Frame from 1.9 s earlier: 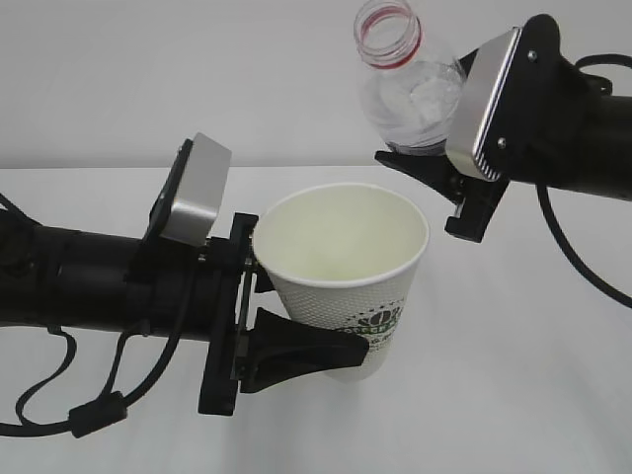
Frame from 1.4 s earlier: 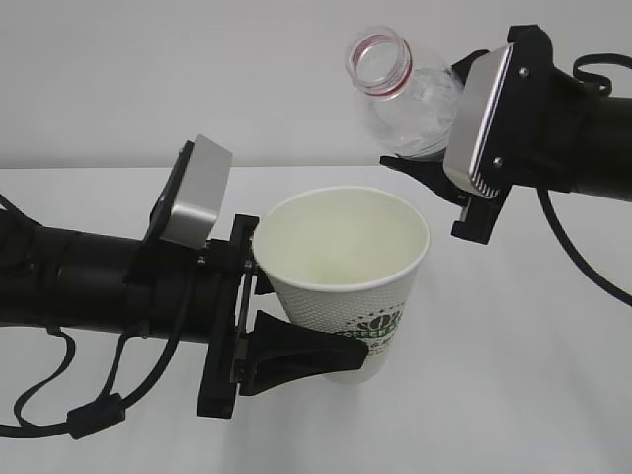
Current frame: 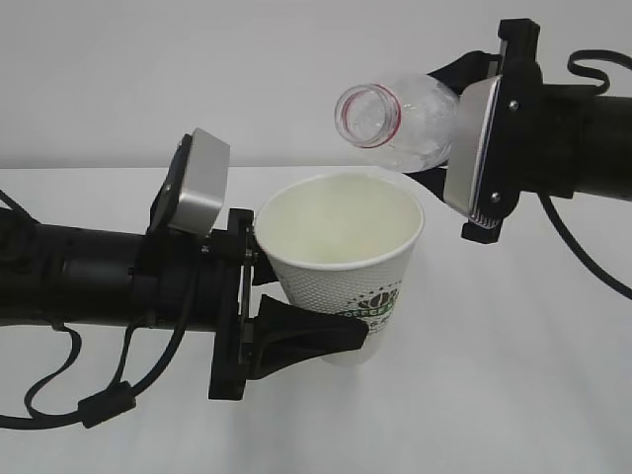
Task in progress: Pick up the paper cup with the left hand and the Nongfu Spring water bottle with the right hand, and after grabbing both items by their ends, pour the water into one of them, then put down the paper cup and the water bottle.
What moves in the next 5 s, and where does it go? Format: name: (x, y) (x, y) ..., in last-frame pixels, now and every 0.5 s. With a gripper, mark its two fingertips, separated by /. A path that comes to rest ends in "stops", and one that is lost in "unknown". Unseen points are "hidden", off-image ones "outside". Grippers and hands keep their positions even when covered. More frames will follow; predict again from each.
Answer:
white paper cup with green logo: (342, 264) (343, 290) (343, 303) (343, 308) (343, 308) (343, 308) (343, 308) (342, 314) (342, 321) stops
clear water bottle with red neck ring: (410, 121) (411, 119) (411, 120) (412, 126) (413, 131) (413, 133) stops
robot's left gripper: (344, 270)/(355, 323) (350, 293)/(355, 354) (349, 303)/(352, 365) (349, 310)/(350, 373) (349, 310)/(350, 373) (349, 310)/(350, 373) (349, 310)/(350, 373) (349, 312)/(350, 375) (348, 321)/(347, 387) stops
robot's right gripper: (396, 158)/(406, 94) (398, 152)/(408, 89) (397, 149)/(406, 85) (399, 149)/(405, 85) (399, 147)/(403, 84) (395, 142)/(398, 78) (395, 140)/(396, 76) stops

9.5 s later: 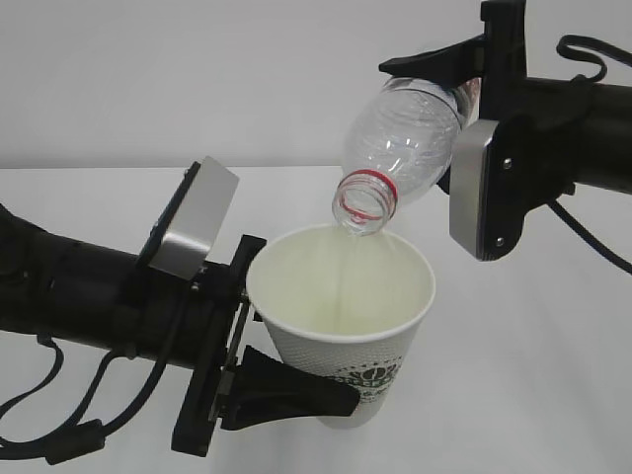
white paper cup with green logo: (342, 321) (342, 321) (342, 321) (342, 322) (342, 323) (342, 325) (342, 326) (342, 326) (346, 331) (352, 337) (357, 343)
robot's left gripper: (351, 322)/(349, 387) (351, 322)/(349, 387) (350, 322)/(348, 387) (350, 323)/(348, 388) (350, 325)/(347, 391) (350, 326)/(347, 391) (350, 327)/(347, 392) (350, 327)/(347, 392) (350, 327)/(347, 392) (350, 326)/(347, 391) (364, 342)/(361, 411)

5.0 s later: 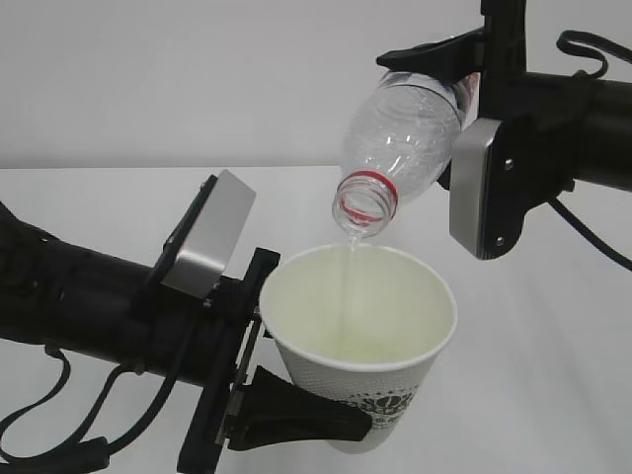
robot's left gripper: (364, 342)/(361, 411) (364, 342)/(361, 410) (364, 339)/(362, 408) (365, 331)/(364, 397) (362, 336)/(361, 402) stops

